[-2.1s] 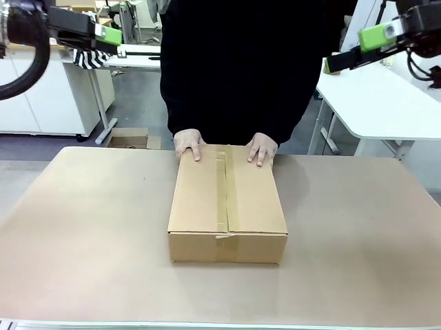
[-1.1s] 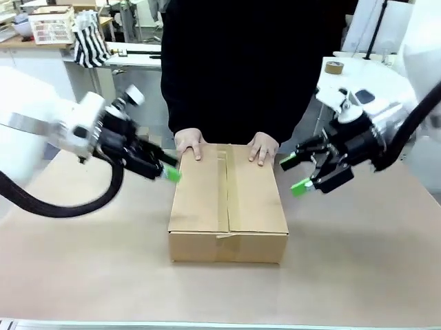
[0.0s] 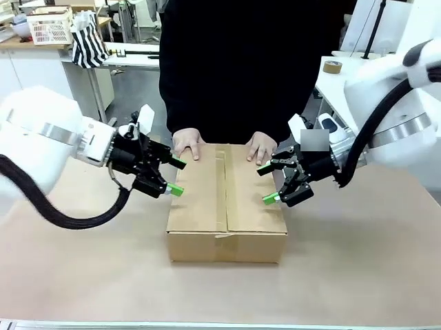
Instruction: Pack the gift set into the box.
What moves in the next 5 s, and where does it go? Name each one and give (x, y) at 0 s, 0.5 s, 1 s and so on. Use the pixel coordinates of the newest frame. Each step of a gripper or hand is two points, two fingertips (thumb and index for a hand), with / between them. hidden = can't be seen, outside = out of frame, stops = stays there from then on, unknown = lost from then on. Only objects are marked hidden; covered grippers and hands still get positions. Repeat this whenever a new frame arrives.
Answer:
brown packing tape roll: (333, 67) (333, 67) (333, 67) (333, 67) (333, 67) (333, 67) (333, 67) (333, 67) (344, 60) (357, 52) (284, 69)
hand on the left: (196, 159)/(177, 159) (196, 159)/(177, 159) (196, 159)/(176, 159) (196, 159)/(176, 159) (196, 159)/(176, 159) (196, 159)/(176, 159) outside outside outside (251, 144)/(246, 151) (244, 87)/(242, 94)
hand on the right: (249, 159)/(258, 164) (249, 160)/(259, 164) (249, 161)/(259, 165) (249, 161)/(259, 165) (249, 161)/(259, 165) (249, 161)/(259, 165) (265, 135)/(271, 142) (296, 92)/(299, 100) (328, 63)/(334, 64) (348, 48)/(356, 43) (279, 60)/(289, 56)
robot's left gripper: (183, 193)/(187, 168) (199, 200)/(202, 174) (202, 203)/(205, 177) stops
robot's right gripper: (258, 176)/(263, 201) (244, 177)/(248, 201) (245, 182)/(249, 205) (251, 179)/(254, 201) (256, 179)/(259, 200) stops

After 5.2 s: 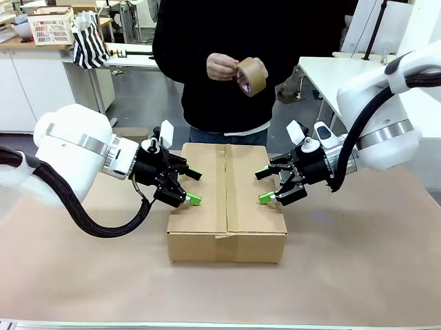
brown packing tape roll: (252, 76) (256, 84) (238, 94) (235, 102) (232, 111) (232, 124) (232, 136) stops
hand on the left: (238, 64)/(236, 71) (245, 70)/(254, 61) (233, 78)/(236, 71) (233, 110)/(237, 109) (233, 142)/(239, 146) (233, 197)/(239, 204) (231, 241)/(236, 250) (229, 245)/(232, 254) (229, 246)/(233, 254) (231, 243)/(236, 248) (232, 243)/(237, 248)
hand on the right: (247, 66)/(258, 63) (254, 67)/(260, 71) (241, 76)/(243, 82) (237, 85)/(242, 96) (233, 95)/(240, 110) (233, 115)/(240, 130) (233, 133)/(241, 144) stops

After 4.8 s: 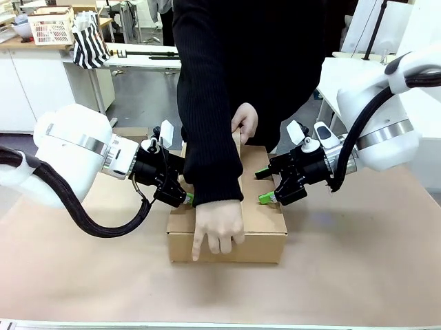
brown packing tape roll: (231, 134) (231, 136) (230, 135) (232, 131) (228, 133) (225, 134) (225, 143) (262, 139) (275, 139) (280, 141) (283, 142)
hand on the left: (233, 239)/(240, 243) (230, 249)/(234, 256) (231, 238)/(215, 269) (251, 183)/(239, 210) (240, 164)/(235, 186) (229, 145)/(231, 162) (229, 143)/(234, 157) (226, 147)/(233, 160) outside outside outside
hand on the right: (232, 131)/(241, 143) (231, 134)/(242, 145) (232, 130)/(241, 143) (234, 119)/(243, 137) (230, 124)/(237, 138) (225, 128)/(232, 140) (223, 134)/(233, 142) (257, 128)/(269, 136) (272, 130)/(282, 138) (280, 134)/(286, 143) (284, 136)/(289, 146)

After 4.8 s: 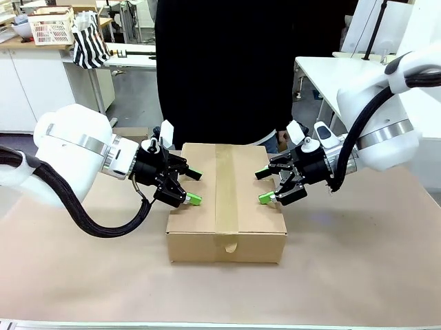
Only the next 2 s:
robot's left gripper: (201, 202)/(202, 177) (201, 202)/(202, 177) (192, 164)/(201, 158) (106, 115)/(128, 135) (94, 114)/(115, 135)
robot's right gripper: (255, 179)/(259, 200) (255, 179)/(259, 200) (268, 158)/(274, 162) (342, 134)/(351, 116) (385, 116)/(399, 95)

